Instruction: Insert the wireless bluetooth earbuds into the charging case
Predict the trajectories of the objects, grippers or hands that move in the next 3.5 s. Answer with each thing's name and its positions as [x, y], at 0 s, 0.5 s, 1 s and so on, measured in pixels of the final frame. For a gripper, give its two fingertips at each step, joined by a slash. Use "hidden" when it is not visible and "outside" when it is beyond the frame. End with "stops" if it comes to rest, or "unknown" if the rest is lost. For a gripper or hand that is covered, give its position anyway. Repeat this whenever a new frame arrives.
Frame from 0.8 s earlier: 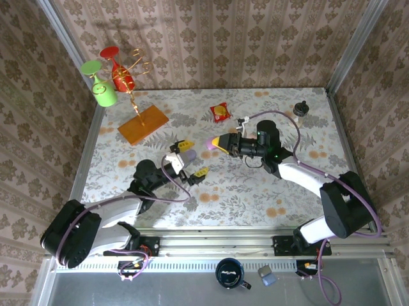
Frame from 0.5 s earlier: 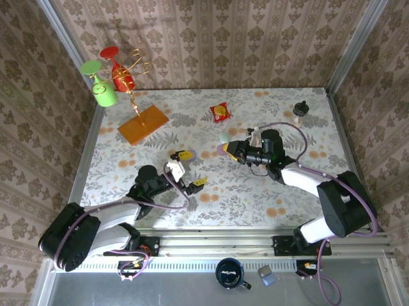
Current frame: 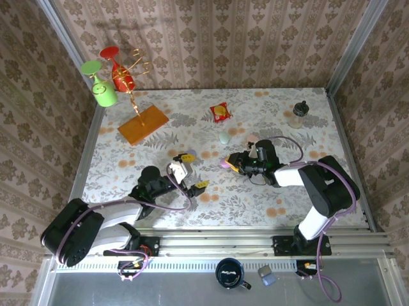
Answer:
robot's left gripper: [196, 159]/[208, 180] [198, 159]/[209, 180] [195, 158]/[207, 179] [160, 142]/[180, 156] [132, 146]/[154, 151] [129, 149]/[151, 152] [125, 142]/[147, 143] [125, 143]/[147, 144]
robot's right gripper: [227, 160]/[229, 163] [228, 162]/[233, 168] [233, 155]/[244, 163] [252, 140]/[271, 143] [274, 140]/[297, 140] [277, 140]/[300, 142] [273, 139]/[295, 139] [273, 139]/[295, 139]

